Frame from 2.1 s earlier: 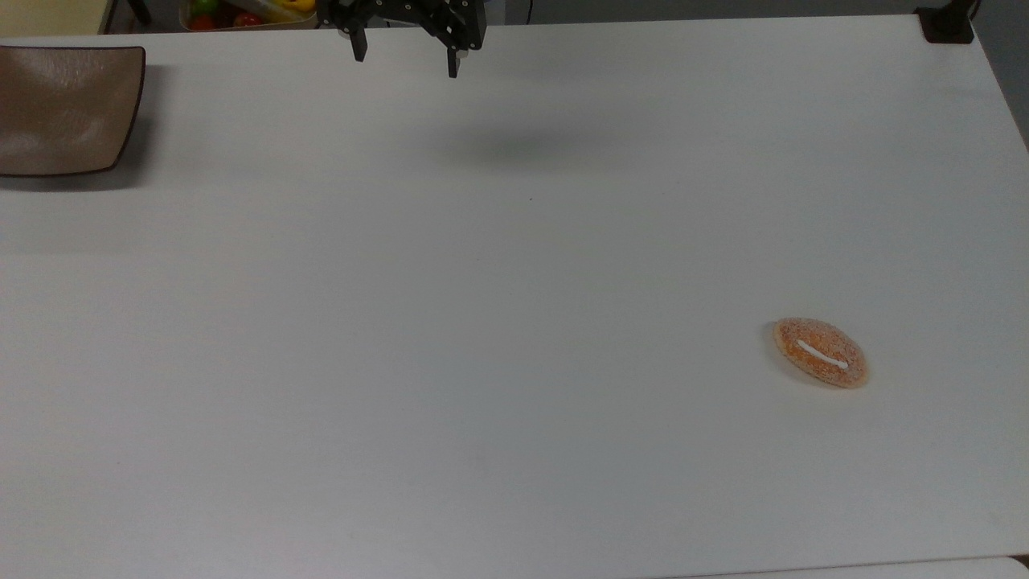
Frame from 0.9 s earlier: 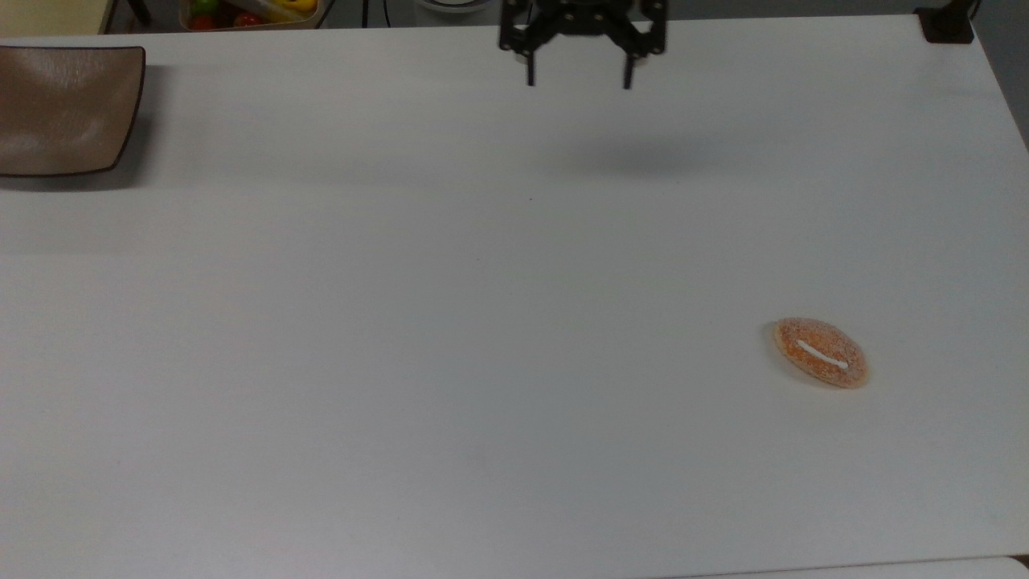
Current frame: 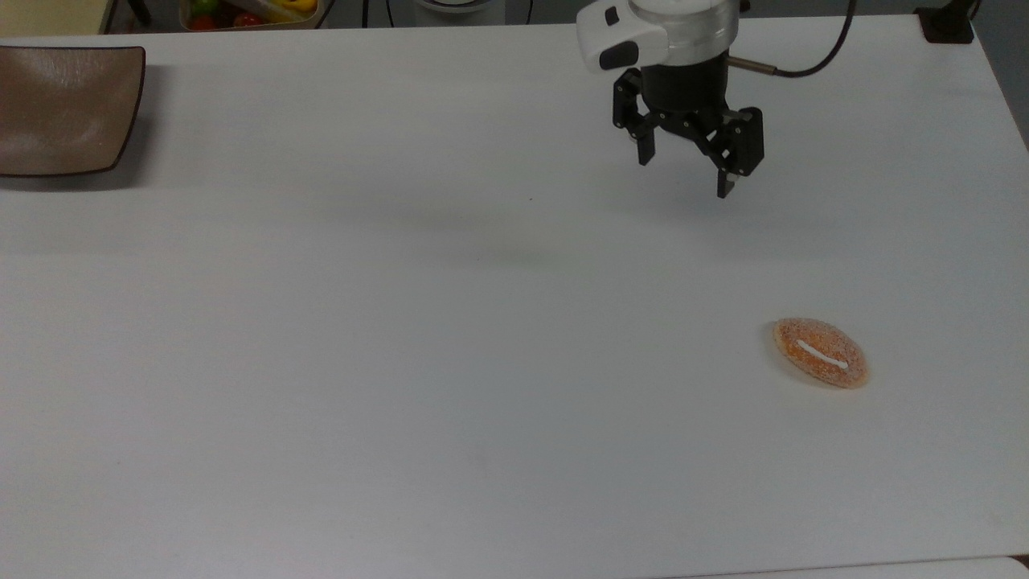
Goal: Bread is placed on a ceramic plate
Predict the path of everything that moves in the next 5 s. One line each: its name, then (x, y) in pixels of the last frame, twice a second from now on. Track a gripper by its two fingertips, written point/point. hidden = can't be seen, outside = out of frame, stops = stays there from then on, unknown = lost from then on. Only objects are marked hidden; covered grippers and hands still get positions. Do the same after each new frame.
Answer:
oval bread roll: (822, 352) (822, 352) (822, 352) (822, 352) (822, 352) (824, 364) (829, 366) (833, 337) (740, 287) (574, 236) (425, 169)
gripper: (651, 162)/(722, 192) (720, 190)/(781, 228) (811, 203)/(851, 247) (824, 255)/(837, 308) (820, 305)/(823, 357) (817, 336)/(818, 375) (819, 355)/(819, 366) (834, 333)/(835, 342) (759, 286)/(763, 293) (574, 234)/(580, 242) (409, 159)/(417, 167)

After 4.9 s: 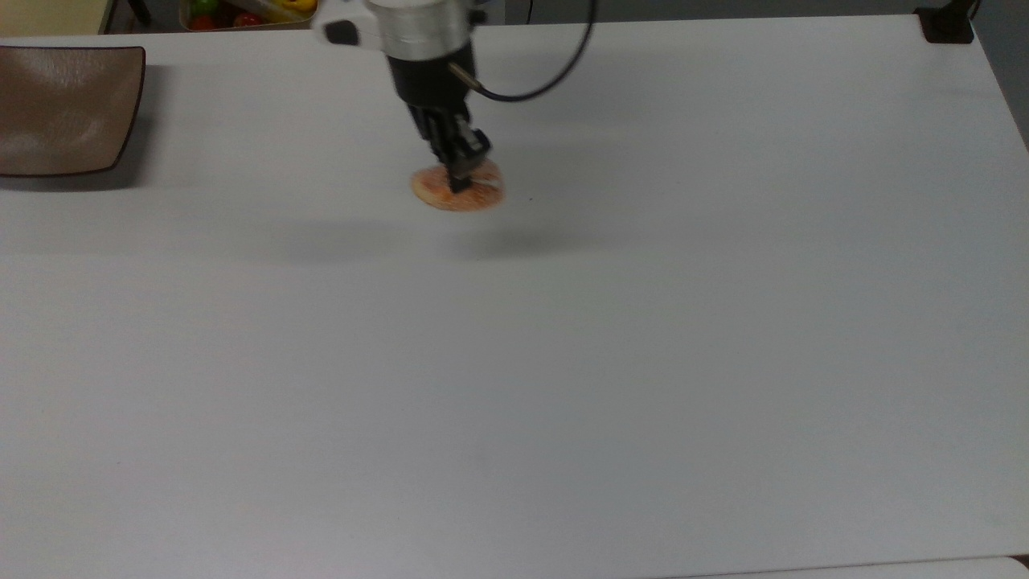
oval bread roll: (458, 185) (333, 127) (202, 95) (119, 73) (91, 87) (77, 87) (47, 101) (48, 115) stops
gripper: (451, 178)/(458, 186) (326, 121)/(335, 128) (193, 92)/(202, 98) (112, 69)/(121, 74) (85, 85)/(93, 91) (68, 82)/(78, 89) (43, 62)/(89, 97) (40, 67)/(90, 103) (106, 61)/(163, 90) (217, 66)/(292, 85) (305, 78)/(390, 81)

